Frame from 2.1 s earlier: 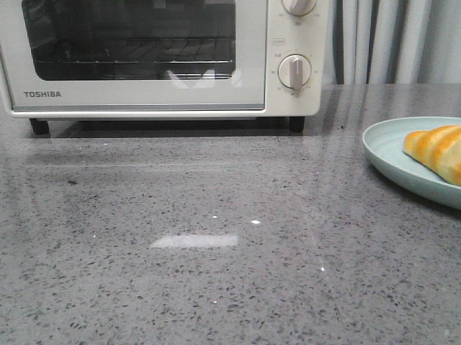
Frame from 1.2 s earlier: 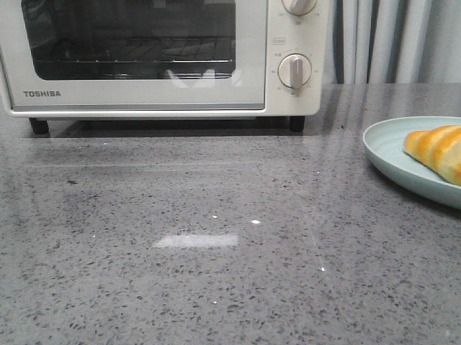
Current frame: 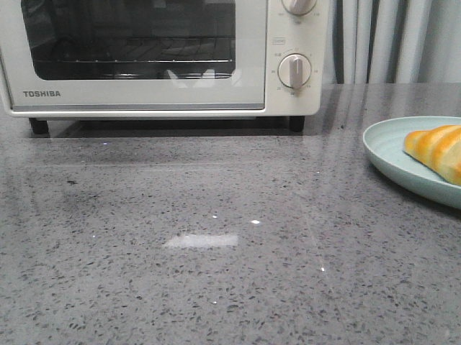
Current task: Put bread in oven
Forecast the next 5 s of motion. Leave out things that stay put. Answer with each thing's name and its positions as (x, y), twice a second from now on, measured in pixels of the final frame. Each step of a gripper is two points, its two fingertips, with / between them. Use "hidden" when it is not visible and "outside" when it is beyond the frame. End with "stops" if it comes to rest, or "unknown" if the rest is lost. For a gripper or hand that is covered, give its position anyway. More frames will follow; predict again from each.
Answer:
white oven door with glass window: (135, 53) (135, 53) (134, 54) (133, 55) (131, 72) (131, 111) (131, 142) stops
right gripper: outside outside outside outside outside outside outside outside outside (455, 114)/(460, 106) (452, 128)/(460, 120)

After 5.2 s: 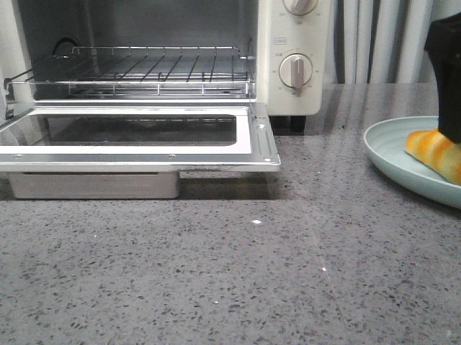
golden croissant bread: (449, 154) (449, 154) (448, 154) (448, 155) (453, 121) (455, 53) (447, 12) (395, 6) (314, 10) (249, 11) (197, 38)
right gripper: (449, 138)/(460, 129) (454, 147)/(460, 137) (458, 155)/(460, 143) outside outside outside outside outside outside outside (192, 27)/(200, 30)

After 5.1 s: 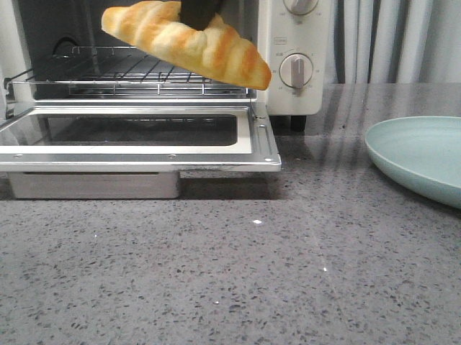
golden croissant bread: (187, 45) (174, 42) (174, 41) (157, 44) (150, 47) (151, 50) (153, 53) stops
right gripper: (192, 27)/(200, 30) (180, 28)/(189, 32) (179, 28)/(186, 32) (161, 33)/(169, 36) (154, 37)/(161, 39) (151, 46)/(158, 44) (145, 48)/(156, 42) (145, 35)/(157, 32) outside outside outside

